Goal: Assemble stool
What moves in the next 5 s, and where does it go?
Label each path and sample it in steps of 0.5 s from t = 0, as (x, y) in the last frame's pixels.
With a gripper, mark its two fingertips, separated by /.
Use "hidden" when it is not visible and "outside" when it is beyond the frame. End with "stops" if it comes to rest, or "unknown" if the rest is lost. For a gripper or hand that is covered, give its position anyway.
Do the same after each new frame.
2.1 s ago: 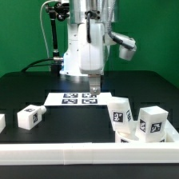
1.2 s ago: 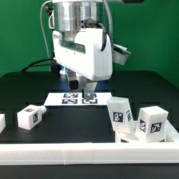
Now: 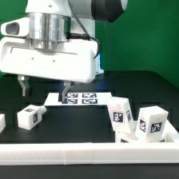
gripper: (30, 97)/(58, 101) (4, 102)/(32, 107) (7, 101)/(33, 105) (4, 99)/(29, 103) (8, 96)/(34, 100) (10, 96)/(35, 99) (11, 104)/(35, 109) (9, 107)/(33, 112) (8, 111)/(33, 115) (15, 113)/(41, 116) (18, 110)/(43, 114)

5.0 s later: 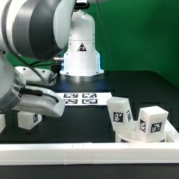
white stool leg: (31, 117) (31, 117) (32, 117) (31, 117) (42, 102) (49, 94) (57, 93) (70, 91) (87, 89) (103, 87) (114, 86)
white stool leg: (121, 116) (121, 116) (121, 116) (121, 116) (121, 116) (121, 116) (121, 116) (122, 115) (123, 113) (124, 111) (123, 113)
white stool leg: (151, 125) (151, 125) (151, 125) (151, 125) (151, 125) (151, 125) (151, 125) (152, 125) (154, 125) stops
gripper: (18, 110)/(43, 114) (15, 116)/(39, 121) (18, 119)/(41, 123) (22, 120)/(34, 122) (31, 104)/(44, 108) (36, 94)/(49, 98) (42, 96)/(56, 99) (59, 92)/(73, 94) (72, 94)/(88, 95) (98, 81)/(114, 81) (94, 84)/(109, 85)

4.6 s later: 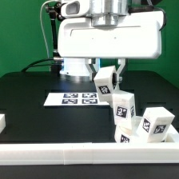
white stool leg: (106, 86) (116, 86) (126, 85) (140, 85) (153, 85) (163, 87) (175, 96) (165, 91) (163, 90) (162, 88) (166, 92)
white stool leg: (124, 111) (123, 113) (121, 115) stops
gripper: (97, 82)/(113, 83) (97, 83)/(111, 84) (114, 80)/(128, 81) (119, 82)/(133, 82) (152, 78)/(167, 78) (157, 82)/(172, 83) (168, 89)/outside (157, 84)/(174, 85) (157, 84)/(173, 86) (157, 81)/(174, 83) (163, 84)/(177, 87)

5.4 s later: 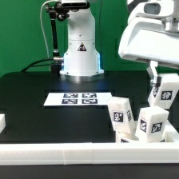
white stool leg: (164, 93) (161, 94) (157, 96) (155, 98) (155, 102) (156, 103) (157, 107) (157, 108) (156, 108) (155, 108) (154, 107)
gripper: (160, 86)/(176, 88) (157, 86)/(173, 89) (151, 88)/(167, 91) (151, 90)/(166, 93) (151, 94)/(167, 97) (153, 96)/(169, 99) (154, 99)/(169, 102) (153, 101)/(168, 104) (153, 101)/(168, 104) (150, 100)/(169, 104) (146, 91)/(177, 96)

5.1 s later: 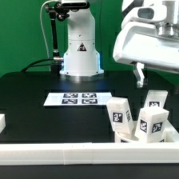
gripper: (147, 89)/(177, 94) (148, 82)/outside (148, 82)/(177, 87) (142, 78)/(172, 83) (140, 76)/(170, 80) (132, 72)/(160, 73) (137, 71)/(163, 72) (139, 72)/(161, 72) (155, 77)/(160, 74) (156, 81)/(156, 77) (159, 86)/(158, 82)

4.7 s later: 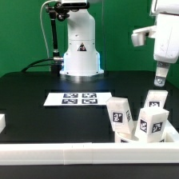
white stool leg: (154, 107) (154, 107) (154, 107) (154, 107) (153, 108) (153, 108) (152, 108) (149, 109) (140, 110) (136, 110) (135, 111)
white stool leg: (120, 116) (120, 116) (120, 116) (120, 116) (120, 116) (119, 116) (117, 114) (113, 112) (110, 109) (115, 108) (122, 108)
white stool leg: (152, 125) (152, 125) (152, 125) (151, 125) (151, 125) (151, 125) (143, 124) (132, 123) (111, 120) (102, 118) (103, 116)
round white stool seat: (140, 136) (140, 136) (140, 136) (140, 136) (140, 136) (140, 136) (136, 135) (130, 135) (119, 133) (118, 132) (121, 132)
gripper: (160, 85)/(159, 81) (156, 88)/(156, 83) (154, 92)/(154, 87) (151, 96)/(152, 90) (149, 98)/(152, 92) (148, 96)/(151, 94) (147, 96)/(151, 94) (143, 95)/(154, 95) (131, 96)/(146, 97) (129, 95)/(147, 98) (132, 98)/(147, 101)

